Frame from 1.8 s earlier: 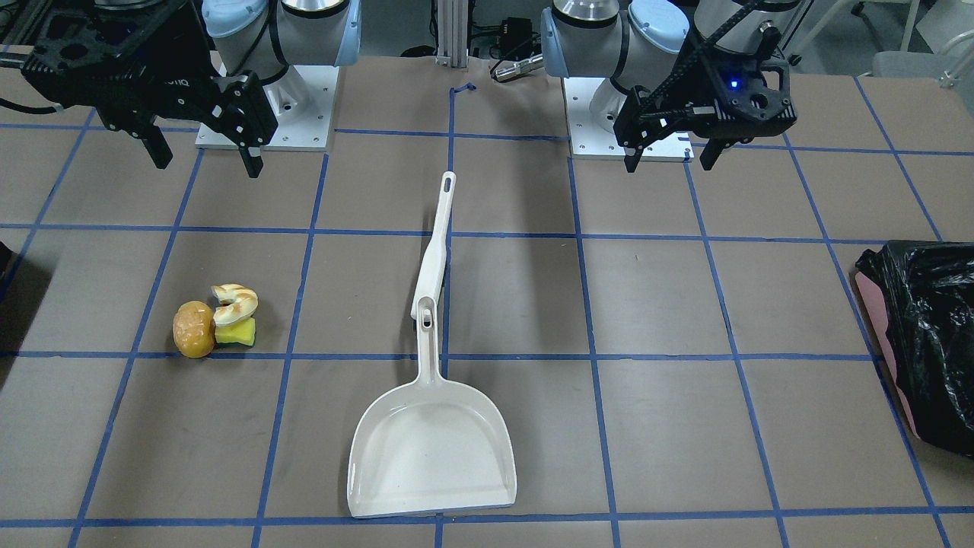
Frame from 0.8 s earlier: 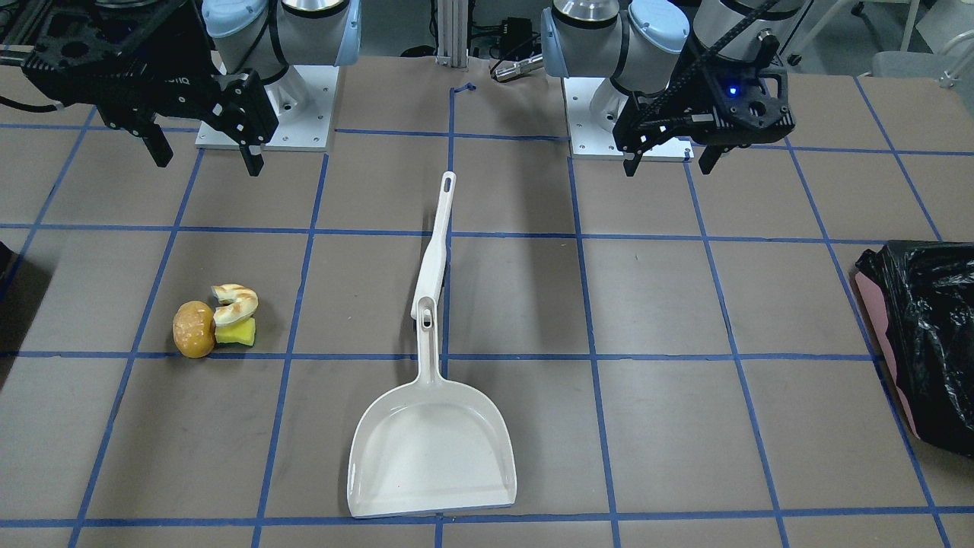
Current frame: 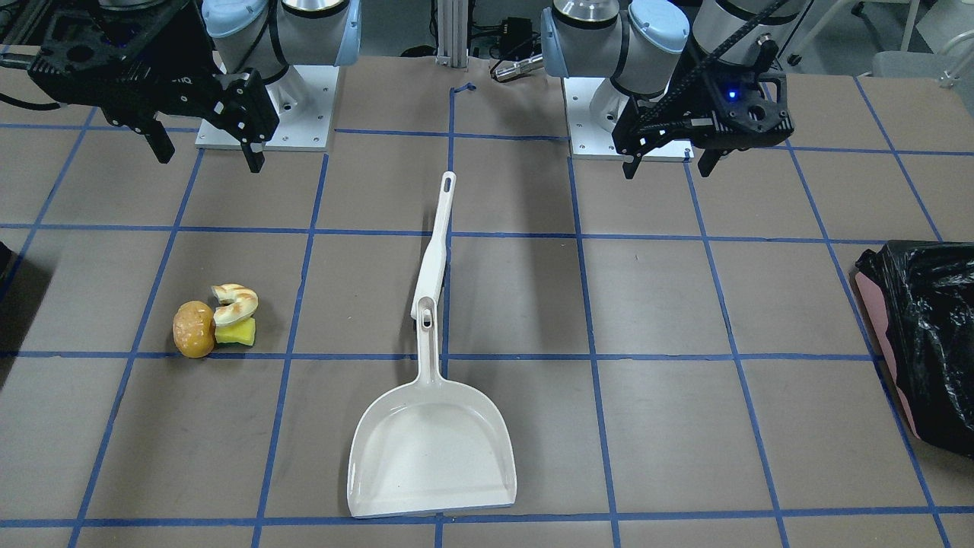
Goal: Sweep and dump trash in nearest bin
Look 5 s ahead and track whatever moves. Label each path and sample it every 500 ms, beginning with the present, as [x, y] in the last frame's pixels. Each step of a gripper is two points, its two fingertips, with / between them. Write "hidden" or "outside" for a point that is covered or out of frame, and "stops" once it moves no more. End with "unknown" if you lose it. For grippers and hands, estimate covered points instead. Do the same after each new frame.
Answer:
white dustpan: [432, 438] [432, 438] [432, 438] [432, 438] [432, 438] [432, 438] [432, 438] [432, 438] [429, 439] [415, 443] [401, 447]
robot's left gripper: [699, 173]/[630, 176] [698, 175]/[629, 177] [690, 182]/[622, 182] [674, 191]/[607, 187] [676, 186]/[608, 182] [670, 183]/[604, 180] [672, 180]/[607, 178] [672, 183]/[608, 181] [667, 184]/[604, 182] [663, 187]/[600, 186] [651, 189]/[589, 186]
robot's right gripper: [257, 169]/[175, 161] [256, 169]/[174, 160] [254, 170]/[171, 160] [260, 170]/[179, 160] [300, 252]/[226, 247] [342, 331]/[273, 329] [405, 348]/[343, 349] [450, 339]/[394, 338] [456, 332]/[408, 333] [443, 331]/[421, 331] [410, 329]/[389, 331]

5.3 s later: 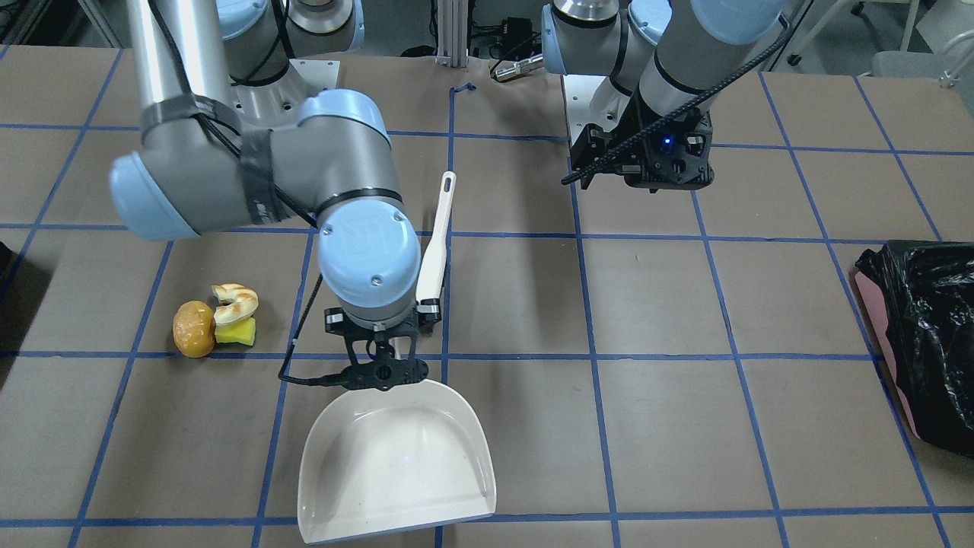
white dustpan: [394, 449] [246, 362] [128, 297] [112, 300] [96, 303] [87, 305] [91, 309] [95, 312] stops
white hand brush with black bristles: [434, 259] [434, 259] [434, 259] [434, 259] [434, 259] [432, 259] [426, 259] [420, 259] [402, 265] [372, 277] [338, 292]
robot's left gripper: [637, 189]/[574, 185] [565, 189]/[503, 175] [497, 202]/[442, 185] [467, 219]/[416, 203] [459, 217]/[411, 202] [461, 222]/[415, 209] [454, 223]/[423, 214] [447, 219]/[434, 215] [428, 217]/[413, 214] [367, 221]/[351, 222] [322, 243]/[306, 247]
robot's right gripper: [356, 311]/[333, 315] [204, 244]/[181, 255] [30, 199]/[10, 217] outside outside outside outside stops

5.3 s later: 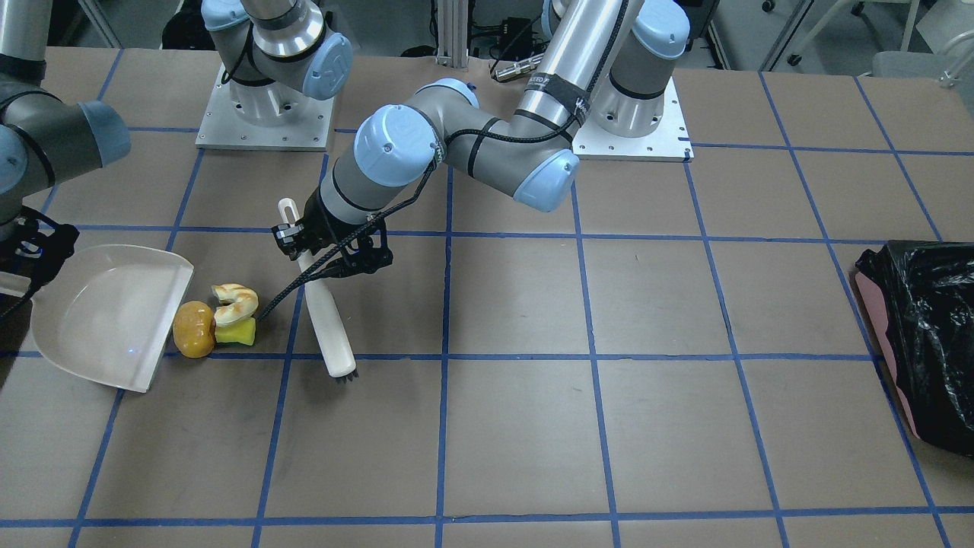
white hand brush with black bristles: [321, 300] [308, 301] [296, 302] [275, 304] [229, 309] [183, 313] [149, 301] [161, 294] [189, 299] [222, 314] [277, 337]
orange-brown potato: [193, 329] [193, 329] [193, 329] [185, 331] [151, 341] [117, 350] [93, 347] stops
pale curved bread piece: [234, 303] [234, 303] [234, 303] [226, 304] [192, 307] [158, 310] [153, 291] [150, 282] stops
yellow sponge piece: [234, 330] [234, 330] [234, 330] [227, 332] [196, 338] [165, 344] [136, 337] stops
robot's left gripper: [308, 253]/[293, 256] [294, 269]/[279, 272] [282, 264]/[267, 266] [264, 255]/[248, 257] [229, 257]/[213, 258] [179, 268]/[161, 269] [139, 251]/[121, 253] [153, 239]/[135, 241] [174, 235]/[157, 237] [222, 261]/[203, 263] [298, 290]/[280, 292]

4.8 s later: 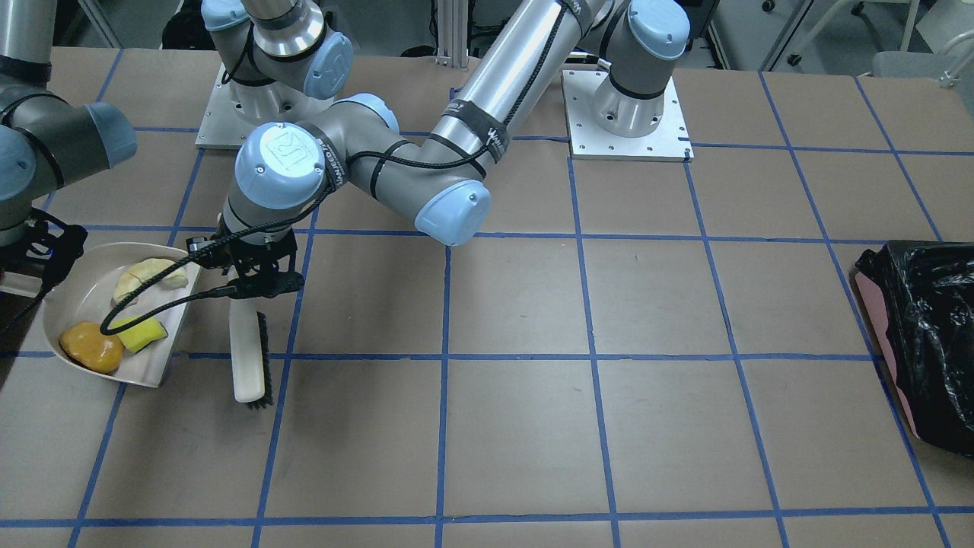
white dustpan: [113, 311] [113, 311] [113, 311] [114, 312] [114, 312] [97, 309] [76, 305] [58, 301] hidden hidden hidden
white hand brush with black bristles: [247, 329] [343, 354] [397, 328] [447, 297] [457, 270] [455, 264] [451, 261] [447, 259] [446, 259] [443, 259] [437, 263]
orange-brown potato: [91, 347] [91, 347] [93, 348] [94, 349] [94, 349] [68, 345] [36, 341] [8, 338] hidden hidden hidden
pale curved bread piece: [149, 279] [149, 279] [151, 279] [152, 280] [152, 280] [133, 276] [110, 271] [90, 266] hidden hidden hidden
yellow sponge piece: [139, 332] [139, 332] [140, 333] [141, 333] [142, 333] [117, 331] [87, 327] [61, 324] hidden hidden hidden
robot's left gripper: [269, 280]/[250, 282] [354, 296]/[336, 298] [429, 274]/[412, 274] [461, 237]/[445, 235] [470, 218]/[454, 216] [463, 209]/[448, 208] [457, 210]/[442, 209] stops
robot's right gripper: [1, 276]/outside [1, 275]/outside [2, 276]/outside [3, 278]/outside [4, 278]/outside [3, 280]/outside outside outside outside outside outside

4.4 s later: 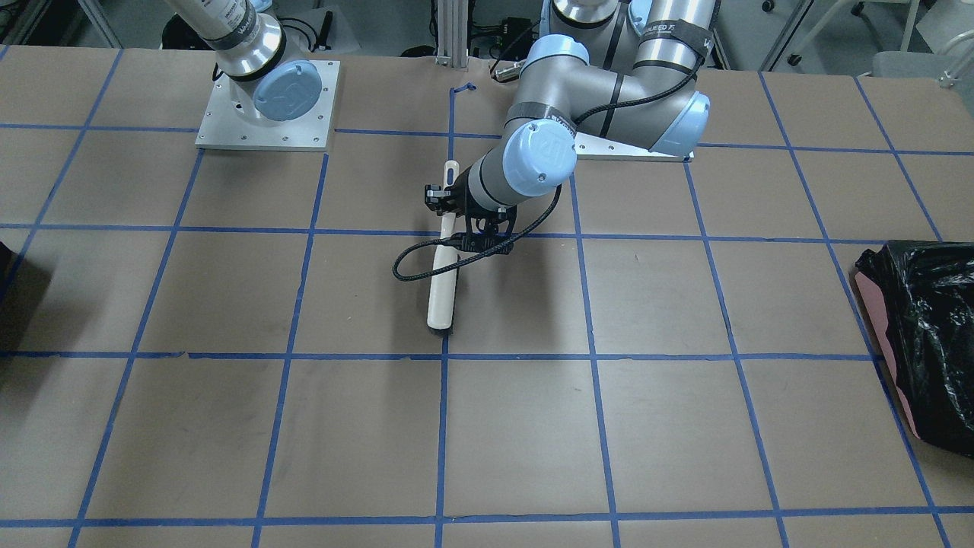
white dustpan: hidden hidden hidden hidden hidden hidden hidden hidden hidden [0, 326] [19, 364]
white hand brush with black bristles: [444, 259] [438, 263] [432, 266] [423, 265] [423, 265] [423, 265] [423, 265] [425, 266] [431, 267] stops
robot's left gripper: [454, 213]/[440, 212] [456, 215]/[442, 213] [460, 216]/[440, 214] [460, 218]/[437, 216] [434, 208]/[414, 212] [405, 209]/[385, 216] [412, 206]/[373, 221] [414, 205]/[373, 222] [400, 213]/[386, 219] [416, 220]/[402, 223] [425, 214]/[411, 217]

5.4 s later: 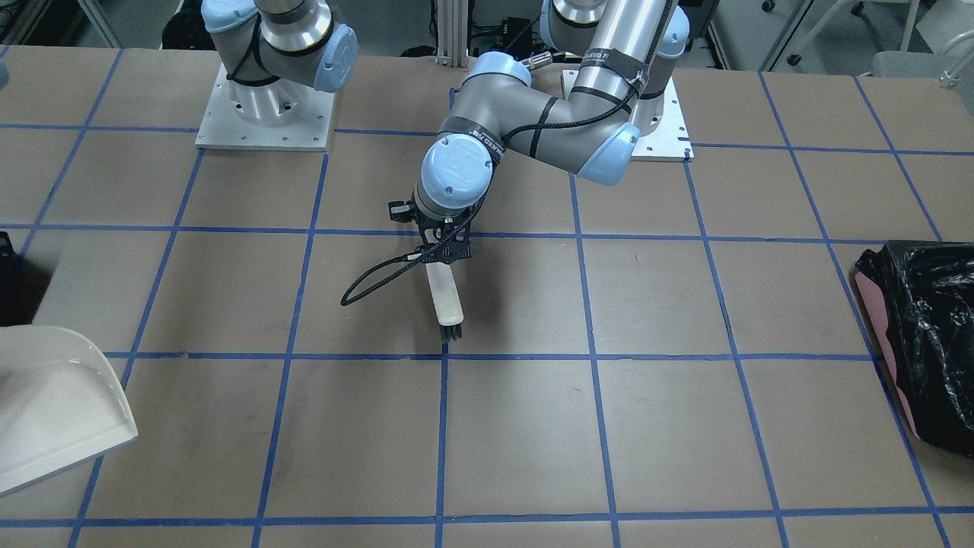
white dustpan: [37, 399] [70, 427] [103, 454] [140, 457] [178, 461] [217, 464] [306, 472] [390, 478] [416, 463] [441, 448] [442, 445]
robot's left gripper: [433, 218]/[419, 220] [439, 222]/[424, 220] [456, 220]/[441, 219] [461, 220]/[440, 219] [469, 215]/[430, 212] [496, 217]/[440, 214] [603, 254]/[541, 251] [680, 242]/[613, 244] [717, 244]/[647, 249] [707, 222]/[634, 224] [695, 217]/[623, 218]
robot's right gripper: outside [78, 317]/[48, 322] [132, 329]/[104, 331] [160, 330]/[132, 331] [195, 333]/[169, 334] [249, 348]/[225, 349] [320, 352]/[297, 354] [395, 353]/[373, 356] [442, 341]/[421, 344] [439, 331]/[418, 334] [437, 330]/[417, 332]

